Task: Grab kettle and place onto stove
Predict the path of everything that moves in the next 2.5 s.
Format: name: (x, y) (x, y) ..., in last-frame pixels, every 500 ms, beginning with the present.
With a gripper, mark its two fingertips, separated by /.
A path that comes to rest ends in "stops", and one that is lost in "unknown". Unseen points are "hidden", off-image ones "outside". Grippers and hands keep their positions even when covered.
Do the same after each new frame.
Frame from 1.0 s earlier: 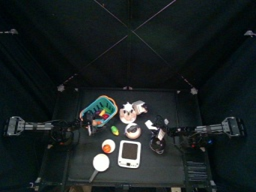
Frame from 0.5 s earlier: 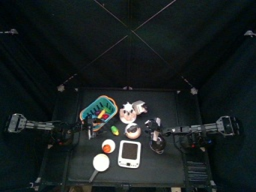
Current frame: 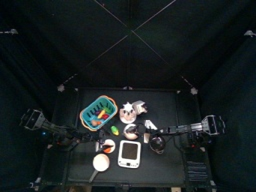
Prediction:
pink and white toy kettle: (132, 131) (132, 131) (132, 133) (132, 132) (132, 138) (131, 147)
robot's right gripper: (135, 136)/(135, 128) (134, 134)/(135, 125) (134, 135)/(134, 127) (134, 133)/(134, 128) (135, 140)/(135, 135) (135, 150)/(134, 144)

